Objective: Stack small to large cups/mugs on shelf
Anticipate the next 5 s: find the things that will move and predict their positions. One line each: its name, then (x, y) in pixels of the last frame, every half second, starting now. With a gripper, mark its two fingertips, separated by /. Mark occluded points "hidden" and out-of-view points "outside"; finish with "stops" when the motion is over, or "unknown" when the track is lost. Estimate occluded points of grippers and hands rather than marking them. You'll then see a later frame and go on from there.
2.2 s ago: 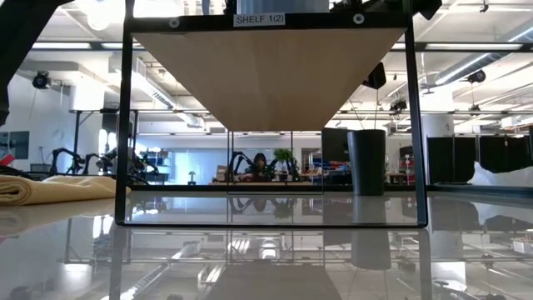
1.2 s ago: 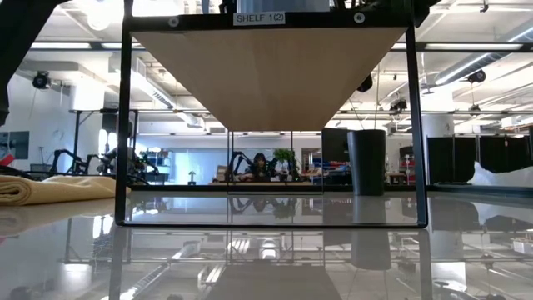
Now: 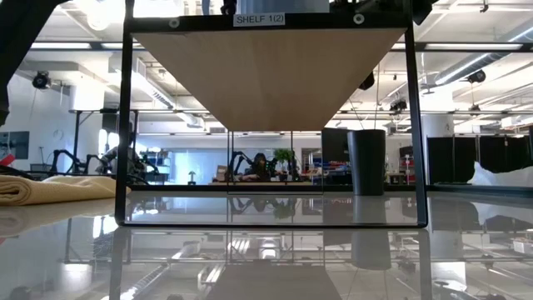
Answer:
left gripper: outside outside outside outside outside (229, 54)/(244, 46) (234, 55)/(251, 47) (240, 53)/(256, 47) (241, 54)/(258, 47) stops
right gripper: (286, 57)/(291, 77) (317, 58)/(326, 80) (347, 90)/(357, 102) (372, 115)/(382, 118) (357, 82)/(368, 87) (339, 57)/(350, 65) (314, 47)/(325, 59) (297, 40)/(306, 52) (287, 43)/(296, 54) (282, 47)/(291, 59) (281, 50)/(288, 61)

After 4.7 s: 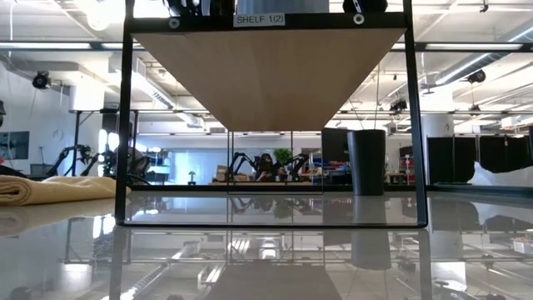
left gripper: (242, 57)/(258, 50) (243, 57)/(258, 50) (243, 57)/(258, 50) (243, 57)/(258, 50) (244, 57)/(259, 50) (245, 57)/(260, 50) (242, 56)/(258, 49) (232, 54)/(251, 48) (217, 61)/(238, 54) (203, 68)/(225, 62) (200, 71)/(222, 65)
right gripper: (281, 48)/(290, 60) (280, 52)/(286, 62) (278, 50)/(285, 58) (280, 51)/(287, 59) (283, 53)/(289, 62) (284, 54)/(292, 66) (306, 42)/(318, 56) (358, 20)/(377, 42) (377, 58)/(403, 83) (373, 117)/(392, 124) (373, 138)/(388, 144)

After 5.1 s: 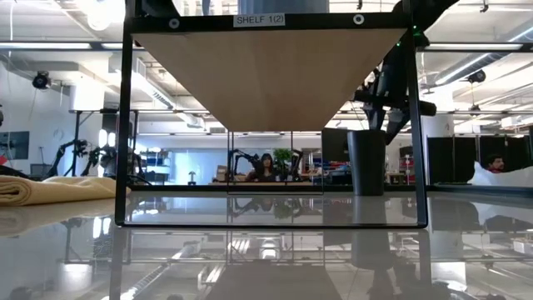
tall black cup: (367, 163) (369, 138) hidden hidden hidden hidden hidden hidden hidden hidden hidden
left gripper: (200, 71)/(222, 65) (200, 71)/(222, 65) (202, 71)/(223, 65) (215, 65)/(236, 58) (226, 61)/(245, 53) (234, 58)/(252, 51) (237, 57)/(255, 50) (237, 57)/(255, 50) (237, 57)/(255, 50) (236, 55)/(254, 48) (230, 44)/(247, 36)
right gripper: (375, 140)/(386, 145) (379, 114)/(387, 116) (337, 40)/(345, 43) (305, 22)/(311, 25) outside outside outside outside outside outside outside

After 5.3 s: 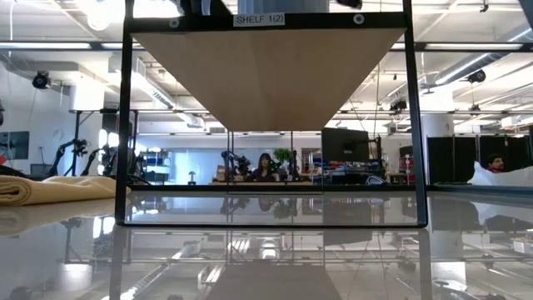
left gripper: (227, 37)/(243, 29) outside outside outside outside (126, 84)/(123, 67) (127, 92)/(124, 77) (127, 99)/(125, 86) (127, 104)/(126, 92) stops
right gripper: outside outside outside outside outside (434, 28)/(425, 41) (433, 43)/(424, 55) (431, 58)/(424, 69) (431, 67)/(423, 77) stops

